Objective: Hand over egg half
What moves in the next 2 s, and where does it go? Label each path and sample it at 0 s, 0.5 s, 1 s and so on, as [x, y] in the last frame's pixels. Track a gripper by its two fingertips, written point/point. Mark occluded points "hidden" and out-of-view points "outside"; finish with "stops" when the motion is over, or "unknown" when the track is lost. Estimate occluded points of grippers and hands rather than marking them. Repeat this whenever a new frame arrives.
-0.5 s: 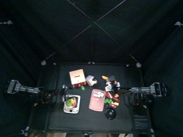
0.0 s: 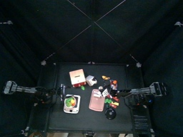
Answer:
white toy egg half: [101, 88] [92, 93] [84, 98] [81, 100] [81, 100]
left gripper: [73, 95]/[71, 88] [76, 99]/[75, 92] [78, 102]/[79, 96] [80, 103]/[81, 98] [80, 102]/[80, 99]
right gripper: [99, 90]/[102, 87] [92, 95]/[94, 91] [85, 100]/[86, 96] [82, 102]/[83, 98] [82, 102]/[83, 99]

